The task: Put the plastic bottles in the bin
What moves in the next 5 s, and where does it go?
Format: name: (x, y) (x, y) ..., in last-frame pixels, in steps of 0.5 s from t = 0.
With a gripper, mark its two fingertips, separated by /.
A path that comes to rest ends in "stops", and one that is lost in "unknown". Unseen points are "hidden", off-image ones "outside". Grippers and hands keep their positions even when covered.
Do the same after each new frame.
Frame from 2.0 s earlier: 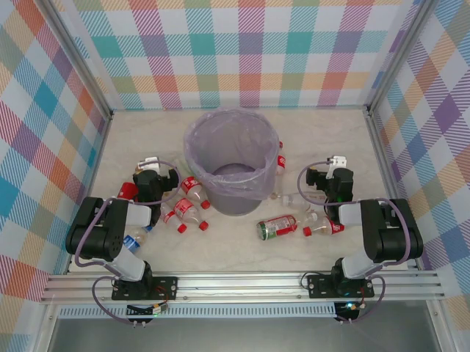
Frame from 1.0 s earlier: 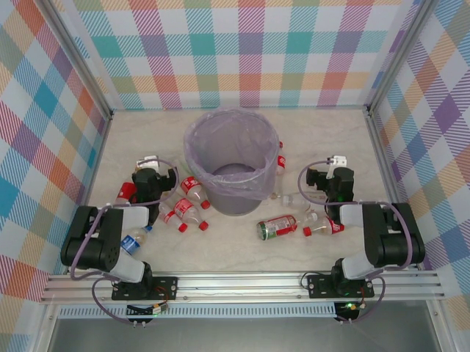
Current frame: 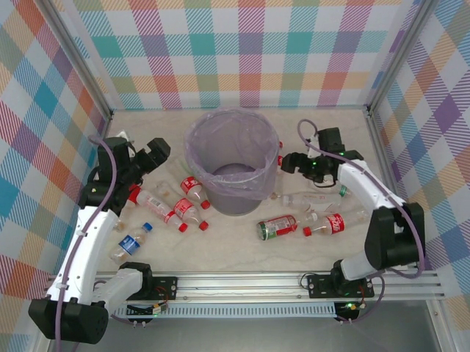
grey bin with purple liner: (231, 160) (231, 160) (231, 160) (231, 160) (232, 160) (232, 160) (233, 162) (235, 160) (238, 156) stops
cola bottle with red cap: (278, 172) (278, 172) (278, 171) (283, 162) (294, 137) (261, 120) (238, 133) (233, 156) (236, 163) (240, 164) (244, 165)
robot's left gripper: (144, 160)/(164, 145) (169, 151)/(186, 139) (189, 159)/(203, 152) (190, 161)/(202, 155) (189, 160)/(199, 154) (192, 157)/(201, 152) (195, 151)/(200, 148) (199, 144)/(203, 142) (203, 137)/(206, 136) (205, 133)/(208, 132) (203, 133)/(206, 132)
robot's right gripper: (285, 167)/(303, 173) (274, 157)/(289, 165) (271, 160)/(285, 167) (275, 157)/(284, 161) (301, 125)/(312, 128) (283, 104)/(294, 101) (228, 129)/(238, 125) (228, 154)/(239, 148) (228, 146)/(244, 137) (310, 125)/(331, 125) (336, 189)/(352, 200)

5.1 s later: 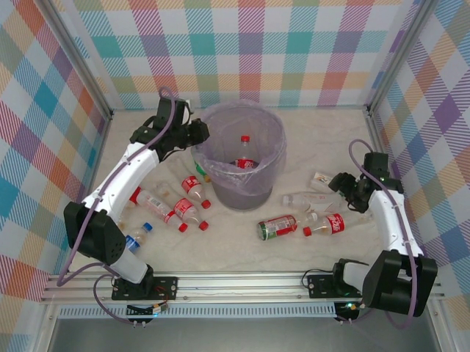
robot's right gripper: (334, 187)/(352, 201) (343, 176)/(352, 194) (340, 178)/(346, 197) (340, 180)/(344, 194) (349, 164)/(352, 174) (365, 130)/(370, 138) (356, 130)/(370, 146) (337, 163)/(347, 185) (323, 167)/(334, 188) (324, 169)/(333, 185) (333, 158)/(343, 173)

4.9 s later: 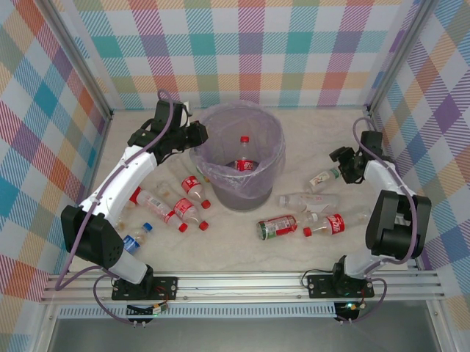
small clear bottle with green neck band: (323, 179) (322, 180) (321, 180) (321, 178) (324, 169) (327, 140) (269, 133) (238, 148) (241, 163) hidden hidden
robot's left gripper: (202, 135)/(205, 134) (202, 135)/(205, 134) (202, 135)/(205, 134) (202, 135)/(205, 134) (202, 135)/(204, 134) (202, 135)/(204, 134) (202, 135)/(205, 134) (203, 133)/(206, 132) (203, 132)/(206, 131) (202, 132)/(211, 130) (190, 129)/(214, 126)
robot's right gripper: (333, 159)/(342, 173) (322, 163)/(338, 182) (315, 170)/(330, 189) (318, 171)/(328, 184) (323, 160)/(334, 172) (330, 128)/(343, 138) (254, 115)/(269, 115) (232, 141)/(248, 138) (230, 149)/(255, 143) (292, 140)/(322, 143) (328, 199)/(351, 213)

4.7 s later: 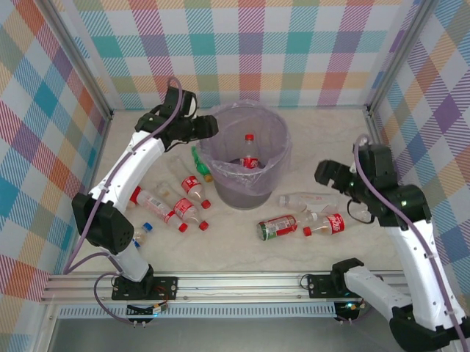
cola bottle with red cap: (339, 222) (339, 222) (339, 222) (339, 222) (339, 223) (340, 215) (335, 188) (305, 126) (249, 116) (244, 136) (239, 153)
robot's left gripper: (198, 131)/(213, 128) (184, 132)/(210, 130) (182, 138)/(207, 136) (187, 141)/(211, 139) (187, 140)/(211, 138) (188, 141)/(211, 140) (195, 143)/(214, 138) (204, 141)/(215, 138) stops
robot's right gripper: (321, 169)/(349, 179) (333, 208)/(353, 225) (338, 214)/(353, 235) (336, 209)/(347, 229) (333, 214)/(342, 233) (338, 210)/(345, 224) (333, 188)/(339, 199) (297, 119)/(307, 121) (234, 124)/(246, 120) (233, 144)/(245, 139) (231, 146)/(250, 139)

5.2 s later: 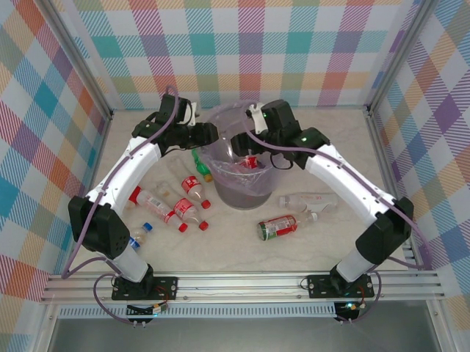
clear bottle with white cap: (309, 202) (309, 202) (309, 202) (309, 202) (310, 202) (310, 202) (324, 192) (338, 182) (332, 161) (296, 125) (256, 124)
robot's right gripper: (235, 143)/(256, 135) (312, 138)/(337, 146) (320, 192)/(338, 208) (314, 199)/(326, 220) (312, 190)/(323, 212) (312, 193)/(322, 212) (329, 181)/(333, 195) (349, 162)/(355, 175) (343, 163)/(353, 172) (305, 111)/(317, 114) (242, 117)/(256, 115)

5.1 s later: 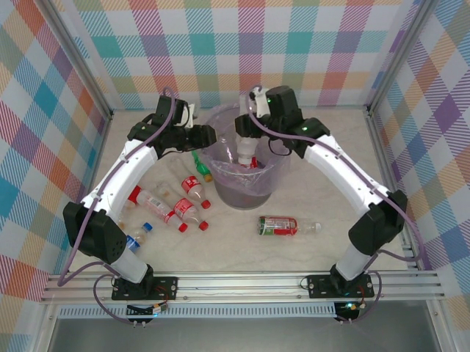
clear bottle with white cap: (248, 128) (248, 150) (253, 156) (259, 159) stops
bottle with red and green label: (288, 226) (288, 226) (288, 226) (288, 226) (288, 226) (288, 226) (287, 227) (288, 228) (300, 216) (313, 209) (330, 188)
robot's right gripper: (238, 123)/(251, 119) (232, 131)/(253, 125) (237, 113)/(264, 107) (309, 173)/(335, 182) (298, 221)/(314, 241) (293, 214)/(305, 235) (295, 215)/(305, 234) (296, 218)/(305, 234) (310, 206)/(316, 219) (324, 197)/(332, 208) (342, 170)/(354, 179)

